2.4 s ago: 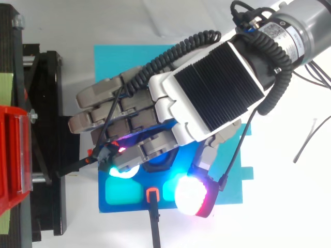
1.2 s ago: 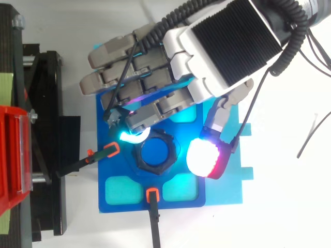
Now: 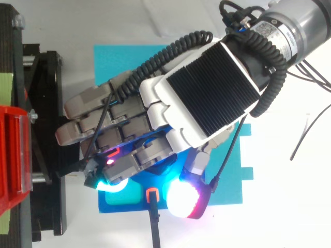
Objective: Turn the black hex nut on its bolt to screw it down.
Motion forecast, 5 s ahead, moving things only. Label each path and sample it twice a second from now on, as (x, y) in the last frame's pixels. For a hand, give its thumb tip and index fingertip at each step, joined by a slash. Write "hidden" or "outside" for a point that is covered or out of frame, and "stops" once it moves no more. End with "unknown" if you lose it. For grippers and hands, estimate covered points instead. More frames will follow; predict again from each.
five-fingered robot hand: (182, 204)/(112, 184) (181, 197)/(116, 180) (180, 192)/(118, 177) (179, 188)/(120, 175) (178, 184)/(122, 173) (179, 181)/(123, 172) (179, 178)/(124, 170) (180, 180)/(121, 174) (181, 188)/(110, 185) (198, 191)/(120, 186) (238, 186)/(159, 170)

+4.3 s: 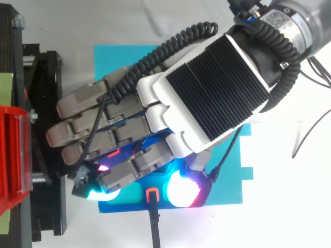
five-fingered robot hand: (182, 193)/(104, 192) (222, 188)/(143, 176) (262, 183)/(182, 161) (302, 178)/(221, 145) (292, 178)/(202, 133) (286, 163)/(183, 117) (291, 150)/(176, 117) (292, 145)/(176, 117) (292, 145)/(176, 117) (292, 145)/(176, 118) (291, 148)/(176, 118)

